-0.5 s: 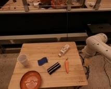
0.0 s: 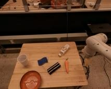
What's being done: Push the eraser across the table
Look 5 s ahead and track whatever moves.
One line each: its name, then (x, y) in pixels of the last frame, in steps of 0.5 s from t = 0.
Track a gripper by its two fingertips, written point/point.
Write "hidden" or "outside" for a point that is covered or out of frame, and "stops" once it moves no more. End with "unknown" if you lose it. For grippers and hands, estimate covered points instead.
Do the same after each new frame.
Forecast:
robot's right gripper: (86, 64)/(82, 52) (86, 64)/(82, 52) (86, 64)/(82, 52) (85, 65)/(81, 52) (84, 65)/(80, 53) (83, 66)/(80, 53) (83, 66)/(79, 54) (81, 67)/(78, 54) (80, 67)/(77, 55) (80, 68)/(76, 55) (79, 68)/(75, 56)

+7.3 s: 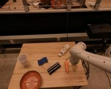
robot's right gripper: (73, 70)/(69, 58) (72, 71)/(68, 59) (71, 71)/(67, 59) (69, 71)/(65, 60) (68, 71)/(64, 60) (67, 72)/(63, 60) (66, 72)/(62, 60) (65, 72)/(61, 60) (65, 71)/(61, 60) stops

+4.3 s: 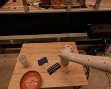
black eraser with white stripes: (54, 68) (54, 68) (54, 68) (54, 68) (54, 68) (54, 68) (54, 68) (53, 67) (53, 67) (53, 67) (52, 66)
robot's right gripper: (64, 71)/(60, 60) (64, 71)/(60, 60) (65, 74)/(60, 63) (63, 75)/(61, 69) (59, 75)/(58, 74) (57, 74)/(56, 73) (56, 72)/(55, 70) (55, 71)/(55, 71) (55, 70)/(54, 69) (54, 69)/(54, 69) (54, 69)/(54, 68)

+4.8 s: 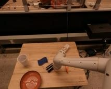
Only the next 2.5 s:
black eraser with white stripes: (52, 66) (52, 66) (52, 65) (52, 65) (51, 65) (51, 64)
robot's right gripper: (54, 69)/(54, 68) (54, 69)/(53, 68) (54, 68)/(53, 68) (53, 68)/(53, 67) (53, 67)/(53, 67) (53, 67)/(52, 66)

